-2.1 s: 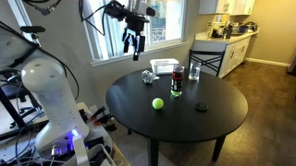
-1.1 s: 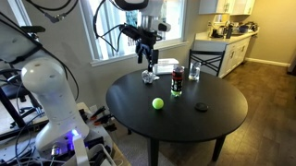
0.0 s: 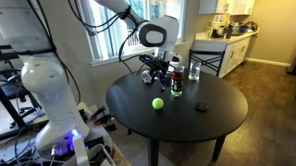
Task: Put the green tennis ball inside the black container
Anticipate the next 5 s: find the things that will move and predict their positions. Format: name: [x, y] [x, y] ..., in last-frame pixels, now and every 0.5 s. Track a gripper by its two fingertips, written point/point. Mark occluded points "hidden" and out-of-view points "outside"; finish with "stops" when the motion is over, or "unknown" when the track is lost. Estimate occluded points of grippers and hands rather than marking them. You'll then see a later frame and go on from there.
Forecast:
gripper: [162, 92]/[152, 84] [163, 94]/[154, 87] [160, 98]/[151, 90] [157, 107]/[148, 99] [158, 109]/[149, 103] [159, 113]/[149, 107] [164, 109]/[153, 104] [163, 109]/[152, 104] [164, 108]/[153, 104] [168, 108]/[156, 105] [166, 108]/[157, 106]

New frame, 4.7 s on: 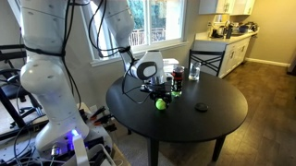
green tennis ball: [161, 104] [162, 103] [167, 93] [169, 83] [169, 75] [169, 74] [172, 68] [176, 63] [178, 61] [178, 65] [178, 70]
gripper: [167, 108]/[156, 105] [166, 107]/[158, 105] [172, 97]/[164, 96] [174, 85]/[166, 85] [174, 77]/[166, 77] [174, 77]/[166, 77] [177, 68]/[169, 68] [183, 60]/[175, 60] [184, 64]/[176, 64] [183, 65]/[175, 65] [183, 65]/[173, 65]

